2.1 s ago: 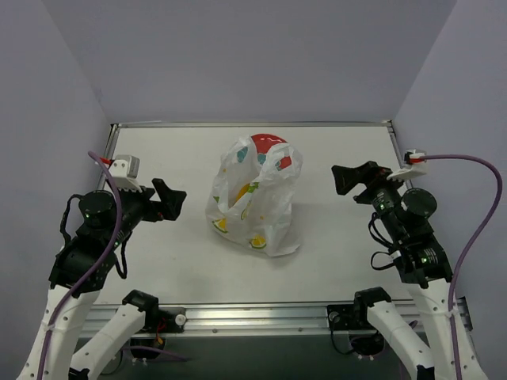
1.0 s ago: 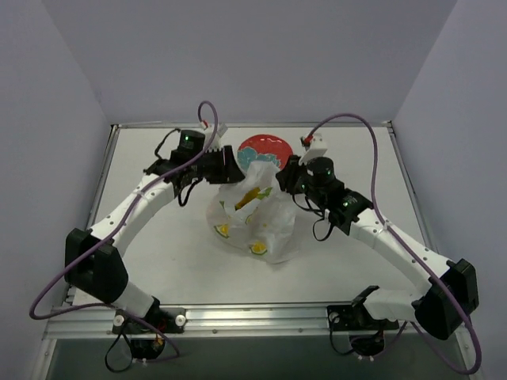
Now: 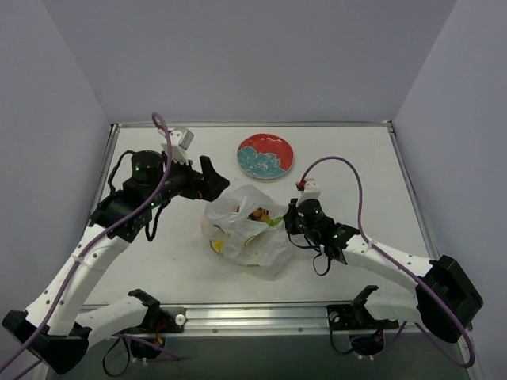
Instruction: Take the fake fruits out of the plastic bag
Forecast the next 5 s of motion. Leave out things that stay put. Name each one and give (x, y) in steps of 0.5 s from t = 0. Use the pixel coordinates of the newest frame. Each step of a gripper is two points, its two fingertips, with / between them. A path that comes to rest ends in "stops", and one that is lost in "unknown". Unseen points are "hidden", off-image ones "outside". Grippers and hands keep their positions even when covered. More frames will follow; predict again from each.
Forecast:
white plastic bag with lemon print: (248, 228) (246, 225) (247, 224) (249, 223) (249, 222) (247, 223) (245, 224) (243, 225) (242, 226) (242, 227) (238, 228)
bunch of brown longan fruits: (257, 219) (249, 215) (245, 213) (247, 214) (246, 214) (246, 216) (246, 218) (246, 221) (246, 223) (246, 224) (241, 226)
robot's left gripper: (206, 180)/(232, 183) (235, 215)/(235, 215) (223, 215)/(223, 215) (230, 204)/(230, 204) (228, 199)/(228, 199) (218, 189)/(218, 189) (213, 188)/(213, 188) (203, 194)/(224, 187) (203, 229)/(225, 227) (224, 223)/(224, 223) (204, 230)/(204, 230)
robot's right gripper: (283, 218)/(283, 218) (275, 197)/(275, 197) (283, 203)/(283, 202) (288, 196)/(300, 194) (238, 221)/(258, 211) (248, 248)/(248, 248) (246, 261)/(246, 261) (246, 254)/(246, 254) (246, 251)/(246, 251) (246, 251)/(246, 251) (245, 250)/(256, 246)

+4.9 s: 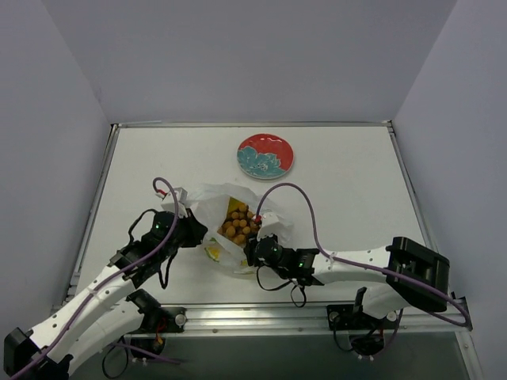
white plastic bag with lemon print: (238, 228) (234, 230) (237, 230) (239, 228) (241, 234) (236, 229) (229, 220) stops
bunch of brown longan fruits: (241, 226) (240, 226) (241, 223) (240, 221) (233, 225) (222, 219) (210, 193) (232, 149) (273, 120) (263, 138) (263, 149)
orange-green mango: (236, 208) (236, 211) (236, 209) (236, 208) hidden hidden (230, 225) stops
robot's left gripper: (205, 228)/(205, 228) (206, 238)/(206, 238) (213, 234)/(213, 234) (213, 232)/(213, 232) (209, 220)/(209, 220) (194, 219)/(194, 219) (190, 220)/(190, 220) stops
robot's right gripper: (245, 250)/(252, 247) (237, 231)/(250, 227) (239, 232)/(260, 228) (243, 221)/(245, 220) (237, 226)/(239, 225) (227, 222)/(229, 220) (217, 197)/(218, 196) (242, 143)/(243, 142) (275, 127)/(277, 128) (264, 133)/(265, 133) (262, 137)/(278, 137)

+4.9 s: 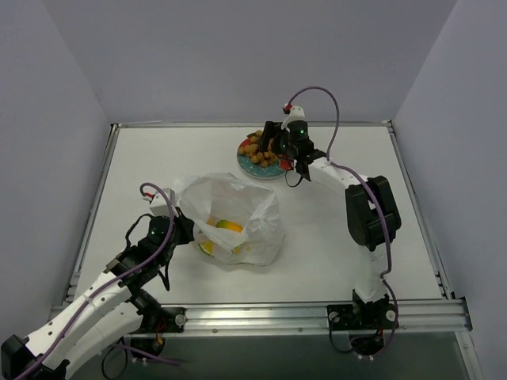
white plastic bag with lemon print: (231, 219) (231, 223) (228, 227) (230, 230) (229, 231) (229, 231) (227, 228) (226, 225) (224, 226) stops
orange-green mango: (229, 227) (229, 229) (228, 231) (231, 232) (233, 232) (233, 229) (226, 221) (227, 222) (255, 156) (272, 158) (278, 157)
yellow-orange peach: (207, 221) hidden hidden hidden (203, 230) (202, 231) (204, 230) hidden (205, 233) stops
robot's left gripper: (190, 221)/(190, 221) (195, 226)/(195, 226) (195, 240)/(195, 240) (197, 245)/(197, 245) (199, 249)/(199, 249) (200, 248)/(200, 248) (196, 245)/(196, 245) (193, 236)/(193, 236) (187, 237)/(187, 237) (180, 239)/(180, 239) (182, 238)/(182, 238)
robot's right gripper: (259, 139)/(276, 138) (231, 164)/(233, 163) (231, 226)/(232, 225) (246, 237)/(254, 235) (225, 232)/(242, 223) (226, 240)/(239, 232) (223, 237)/(237, 227) (213, 257)/(225, 243) (236, 179)/(252, 170) (263, 176)/(279, 175) (272, 161)/(286, 163)

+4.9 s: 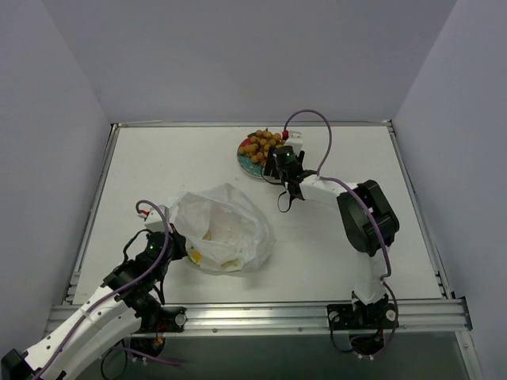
white plastic bag with lemon print: (222, 229) (223, 229) (223, 228) (222, 227) (220, 225) (223, 222) (235, 217) (244, 214) (243, 215) (238, 216) (236, 217)
yellow-orange peach: (203, 234) (203, 234) (203, 234) (203, 234) (203, 231) hidden hidden (232, 212) (233, 212) (223, 216) (221, 215)
robot's left gripper: (181, 239)/(181, 239) (183, 238)/(183, 238) (185, 234)/(185, 234) (186, 233)/(186, 233) (184, 227)/(184, 227) (181, 225)/(183, 224) (206, 202)/(217, 201) (182, 220)/(192, 218) (192, 220)/(206, 216) (198, 231)/(198, 231) (197, 234)/(197, 234)
robot's right gripper: (270, 165)/(285, 167) (270, 158)/(284, 161) (268, 160)/(287, 163) (244, 180)/(245, 180) (210, 223)/(212, 222) (196, 219)/(209, 215) (235, 218)/(245, 216) (242, 219)/(251, 218) (237, 220)/(255, 217) (217, 214)/(237, 205) (208, 210)/(218, 202)

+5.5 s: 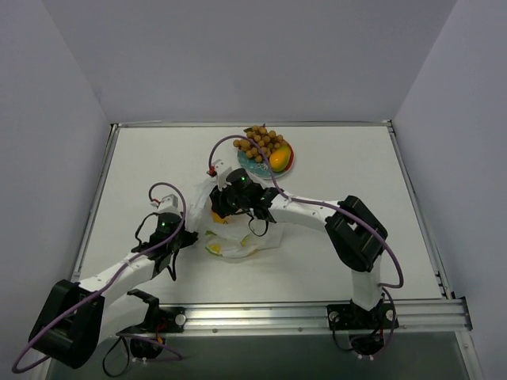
white plastic bag with lemon print: (235, 218) (234, 216) (234, 219) (233, 222) (225, 231) (222, 232) (218, 232) (215, 232) (217, 231) (219, 228) (235, 221)
yellow-orange peach: (220, 214) (218, 214) (221, 219) (235, 222) (230, 214) (239, 190) (250, 173) (257, 163) stops
robot's left gripper: (196, 231)/(196, 231) (197, 231)/(197, 231) (196, 229)/(196, 229) (190, 222)/(190, 222) (188, 237)/(188, 237) (177, 244)/(177, 244) (162, 251)/(162, 251) (166, 252)/(166, 252) (169, 249)/(169, 249) (170, 247)/(170, 247) (185, 242)/(185, 242)
robot's right gripper: (212, 209)/(218, 204) (199, 219)/(211, 207) (201, 223)/(212, 211) (221, 228)/(235, 217) (219, 220)/(235, 208) (246, 158)/(265, 154) (253, 160)/(270, 158) (246, 158)/(262, 153) (245, 156)/(264, 151) (245, 155)/(265, 150) (257, 141)/(283, 140)

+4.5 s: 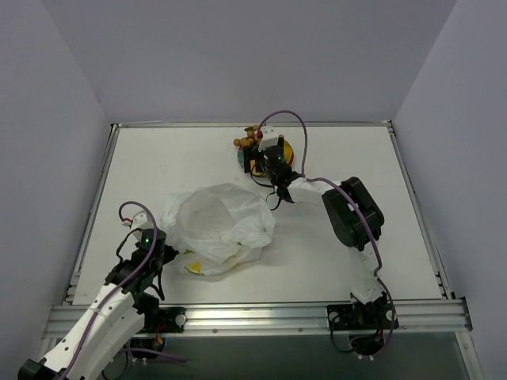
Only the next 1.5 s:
white plastic bag with lemon print: (218, 229) (234, 221) (250, 210) (256, 206)
robot's left gripper: (170, 247)/(170, 247) (183, 242)/(183, 242) (213, 228)/(213, 228) (174, 209)/(201, 203)
robot's right gripper: (245, 156)/(265, 150) (255, 140)/(281, 138) (288, 153)/(314, 157) (318, 163)/(345, 170)

